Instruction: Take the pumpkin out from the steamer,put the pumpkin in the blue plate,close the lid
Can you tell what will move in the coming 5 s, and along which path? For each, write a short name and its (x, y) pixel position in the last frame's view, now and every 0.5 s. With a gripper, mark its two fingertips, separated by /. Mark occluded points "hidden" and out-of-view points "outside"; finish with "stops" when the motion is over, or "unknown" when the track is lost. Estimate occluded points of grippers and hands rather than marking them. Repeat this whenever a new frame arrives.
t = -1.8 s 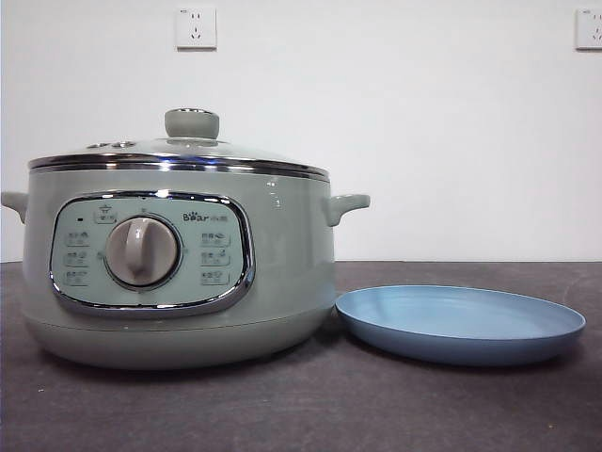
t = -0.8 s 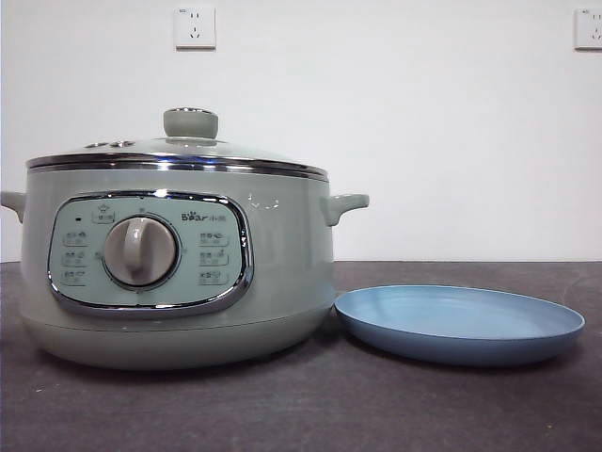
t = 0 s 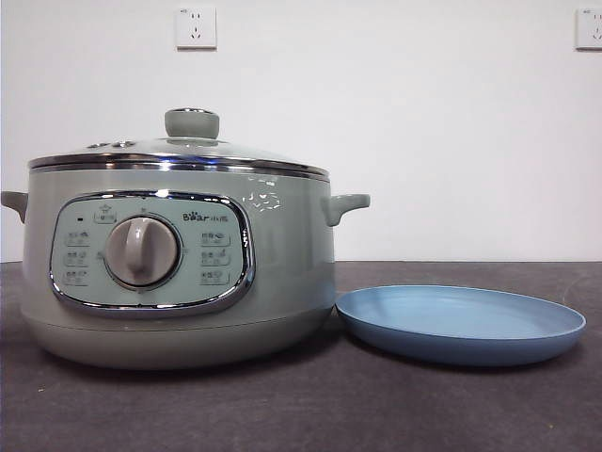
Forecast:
glass steamer lid with knob: (180, 151) (180, 151) (180, 151) (180, 151) (180, 151) (180, 151) (180, 151) (179, 143) (139, 55) hidden hidden
left gripper: outside outside outside (91, 18)/(117, 0) (159, 65)/(204, 39) (173, 122)/(224, 105) (174, 137)/(218, 130) (176, 128)/(216, 122) outside outside outside
right gripper: outside outside outside outside outside outside outside outside (489, 0)/(535, 10) (383, 0)/(437, 42) (232, 47)/(307, 96)

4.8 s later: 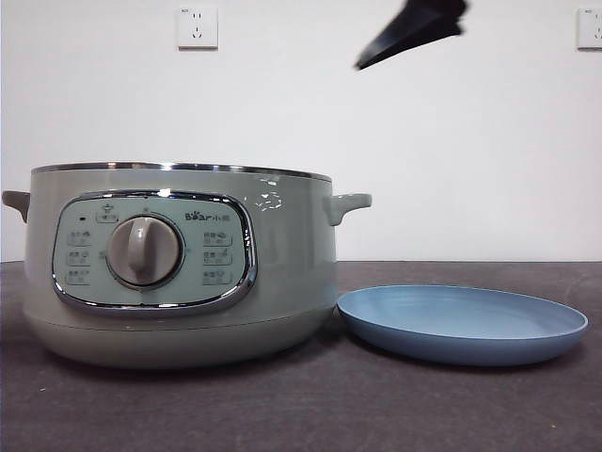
glass steamer lid with knob: hidden hidden hidden hidden hidden hidden hidden hidden (89, 3) (133, 66) (161, 125)
orange toy pumpkin: hidden hidden hidden (256, 86) (440, 22) (521, 118) (459, 275) (470, 299) (477, 299) stops
left gripper: outside outside outside outside outside outside outside outside outside (147, 64)/(192, 61) (157, 101)/(201, 96)
right gripper: (296, 0)/(357, 68) (156, 107)/(247, 132) (141, 237)/(232, 245) (206, 100)/(287, 112) (399, 12)/(479, 14) (473, 121)/(562, 107) (417, 277)/(493, 266) (426, 293)/(507, 287) (423, 182)/(512, 191) (443, 56)/(534, 83) (453, 16)/(544, 49)

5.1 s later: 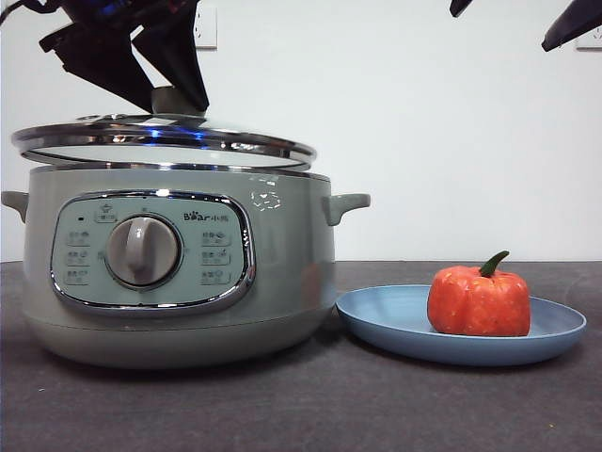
glass steamer lid with knob: (165, 137) (182, 146) (179, 147) (180, 150) stops
left gripper: (161, 117)/(205, 110) (176, 132)/(220, 124) (174, 131)/(219, 126) (176, 136)/(220, 131) (174, 140)/(227, 133) (117, 80)/(162, 68) outside outside outside outside outside
right gripper: (453, 17)/(545, 50) (454, 17)/(545, 50) (458, 23)/(550, 55) (461, 25)/(553, 57) (464, 29)/(557, 61) (500, 12)/(562, 34) outside outside outside outside outside

